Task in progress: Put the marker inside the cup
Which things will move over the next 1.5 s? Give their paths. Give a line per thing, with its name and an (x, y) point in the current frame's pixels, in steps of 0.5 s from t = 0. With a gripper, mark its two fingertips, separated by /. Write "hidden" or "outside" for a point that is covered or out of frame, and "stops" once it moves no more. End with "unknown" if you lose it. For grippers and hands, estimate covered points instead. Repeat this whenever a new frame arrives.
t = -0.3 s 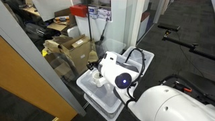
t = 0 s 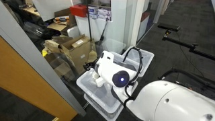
gripper: (97, 57)/(86, 63) (93, 58)/(82, 63) (93, 56)/(82, 60) (93, 54)/(82, 59)

